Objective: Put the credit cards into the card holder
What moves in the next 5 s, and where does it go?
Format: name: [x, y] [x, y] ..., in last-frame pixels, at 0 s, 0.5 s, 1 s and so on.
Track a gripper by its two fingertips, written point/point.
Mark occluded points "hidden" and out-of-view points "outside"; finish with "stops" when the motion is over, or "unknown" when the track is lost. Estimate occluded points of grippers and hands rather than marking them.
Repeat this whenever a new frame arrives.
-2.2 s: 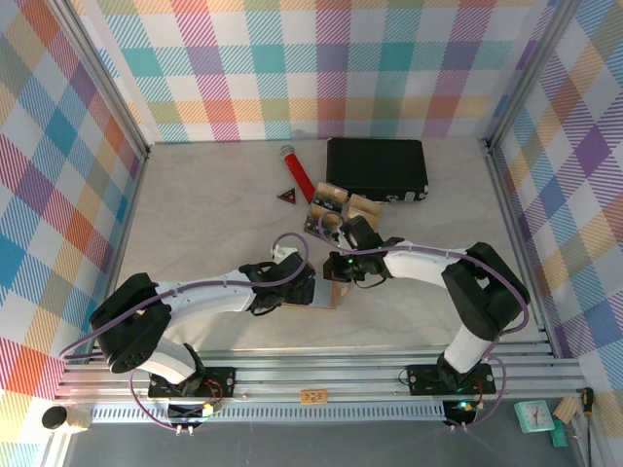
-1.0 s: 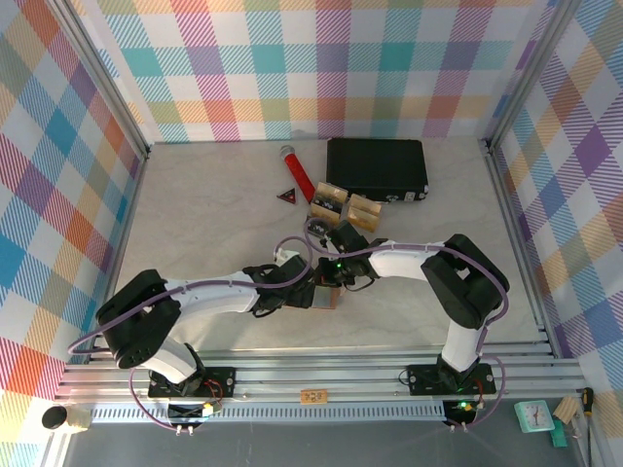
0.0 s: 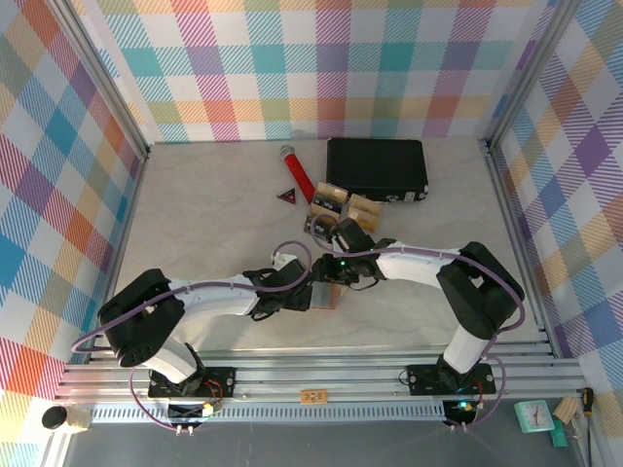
brown card holder with clear sleeves: [308, 293] [306, 293] [306, 293] [306, 293] [306, 293] [305, 293] [306, 293] [313, 290] [319, 286] [323, 284] [324, 284]
robot's left gripper: [268, 288]/[301, 294] [268, 288]/[301, 294] [268, 288]/[301, 294] [266, 287]/[300, 292] [236, 278]/[272, 278] [232, 277]/[267, 275] [238, 278]/[274, 277] [247, 277]/[281, 277] [252, 274]/[287, 274] [252, 273]/[287, 273] [242, 271]/[276, 267]
robot's right gripper: [314, 277]/[325, 278] [312, 278]/[325, 280] [312, 280]/[327, 282] [304, 278]/[317, 280] [278, 270]/[292, 271] [278, 275]/[293, 276] [328, 286]/[349, 284] [347, 288]/[350, 288] [362, 280]/[363, 280] [346, 250]/[369, 250] [323, 224]/[335, 219]

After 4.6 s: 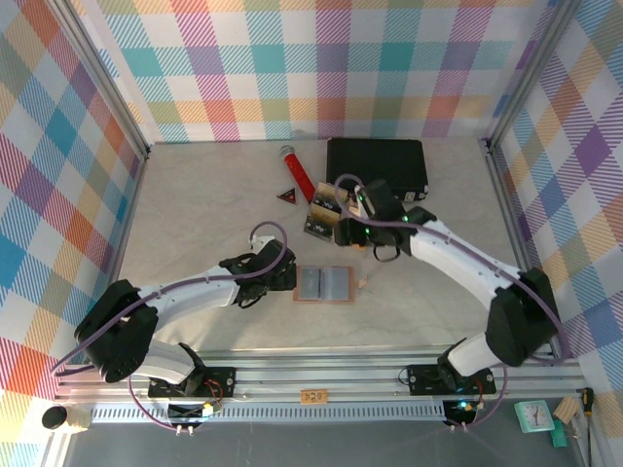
black credit card: [318, 228] [318, 228] [318, 228] [318, 228] [318, 228] [315, 225] [312, 222] [318, 229] [331, 263] [339, 276] [336, 271]
robot's left gripper: [251, 272]/[286, 272] [241, 272]/[275, 268] [240, 275]/[274, 270] [241, 275]/[274, 270] [241, 275]/[274, 270] [241, 276]/[275, 270] [241, 276]/[275, 271] [243, 274]/[277, 270] [262, 269]/[296, 272] [266, 273]/[299, 279] [264, 275]/[297, 281]
robot's right gripper: [340, 235]/[361, 234] [321, 222]/[334, 218] [317, 224]/[328, 218] [318, 225]/[326, 218] [319, 225]/[323, 222] [315, 225]/[316, 224] [312, 221]/[312, 220] [320, 221]/[321, 221] [337, 260]/[337, 260] [347, 274]/[348, 275] [344, 270]/[344, 270]

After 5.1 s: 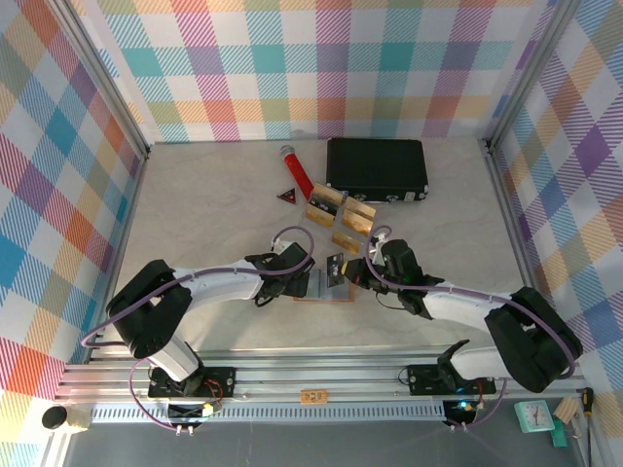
black credit card: [335, 270] [333, 270] [331, 272] [328, 272] [329, 272] [327, 273] [328, 277] [328, 280] stops
robot's right gripper: [343, 269]/[344, 269] [341, 270]/[341, 270] [338, 272]/[338, 272] [336, 270]/[336, 270] [337, 272]/[337, 272] [335, 272]/[335, 273] [336, 277]/[337, 277] [337, 280]/[337, 280] stops

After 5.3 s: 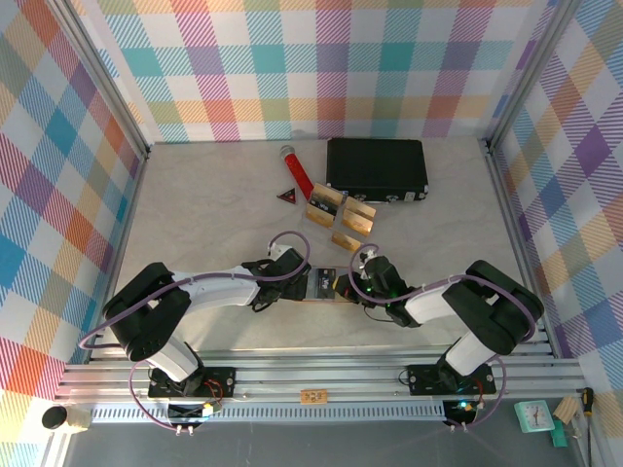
black credit card: [326, 283] [323, 284] [322, 284] [322, 284] [319, 285] [312, 285] [307, 286] stops
robot's left gripper: [263, 279]/[297, 284] [264, 279]/[297, 283] [252, 275]/[286, 277] [248, 280]/[282, 283] [252, 277]/[285, 282] [253, 276]/[286, 282] [253, 276]/[286, 281] [249, 272]/[284, 275] [246, 279]/[280, 284] stops
robot's right gripper: [334, 285]/[335, 285] [323, 280]/[332, 284] [321, 274]/[338, 278] [334, 279]/[335, 279] [332, 281]/[332, 281] [322, 279]/[322, 279] [316, 281]/[317, 281] [319, 279]/[320, 279] [320, 284]/[320, 284] [316, 284]/[317, 284] [314, 284]/[314, 284]

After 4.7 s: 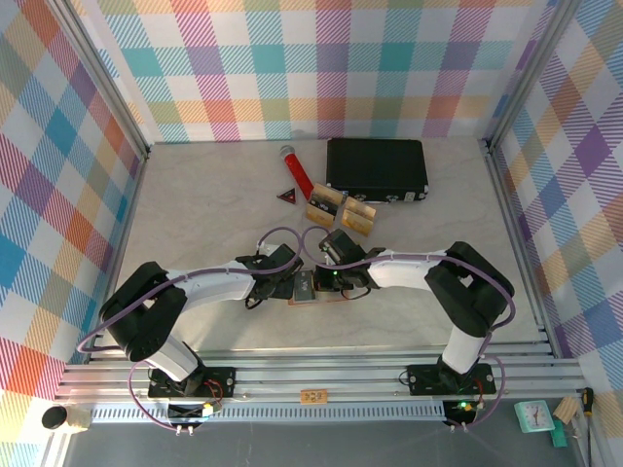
robot's left gripper: [248, 280]/[281, 284] [248, 280]/[282, 284] [244, 277]/[279, 280] [244, 281]/[279, 284] [249, 285]/[282, 289] [250, 286]/[283, 290] [250, 286]/[283, 290] [250, 286]/[284, 290] [249, 287]/[283, 290] [233, 279]/[268, 276] [233, 280]/[268, 277]
robot's right gripper: [315, 284]/[316, 284] [314, 284]/[314, 284] [314, 278]/[314, 278] [330, 272]/[337, 273] [335, 275]/[342, 275] [332, 276]/[344, 277] [330, 276]/[342, 277] [322, 277]/[334, 278] [308, 277]/[320, 278] [289, 279]/[299, 281] [285, 260]/[297, 261]

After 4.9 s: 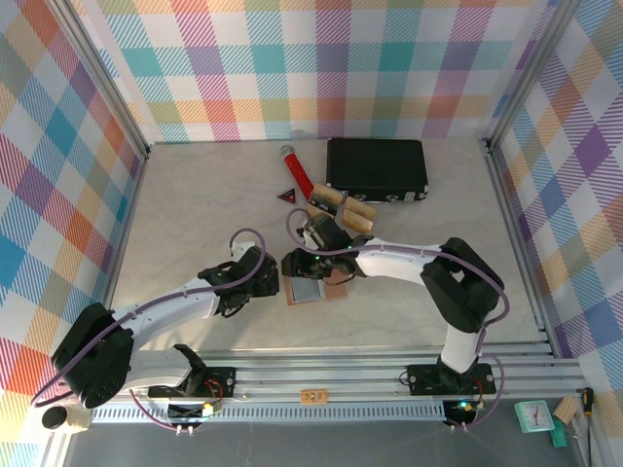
gold credit card: hidden hidden [346, 242] [346, 243] [346, 243] [343, 241] [340, 237] [333, 262] [328, 266] stops
robot's left gripper: [233, 279]/[268, 277] [241, 279]/[275, 278] [245, 280]/[279, 281] [244, 280]/[279, 280] [244, 280]/[278, 280] [244, 280]/[279, 281] [253, 281]/[287, 284] [262, 282]/[296, 289] [255, 281]/[288, 288] stops
robot's right gripper: [283, 271]/[295, 272] [327, 221]/[340, 219] [343, 234]/[353, 230] [342, 239]/[351, 234] [344, 240]/[350, 237] [343, 240]/[343, 240] [343, 227]/[343, 227] [337, 258]/[338, 258] [332, 264]/[332, 264] stops

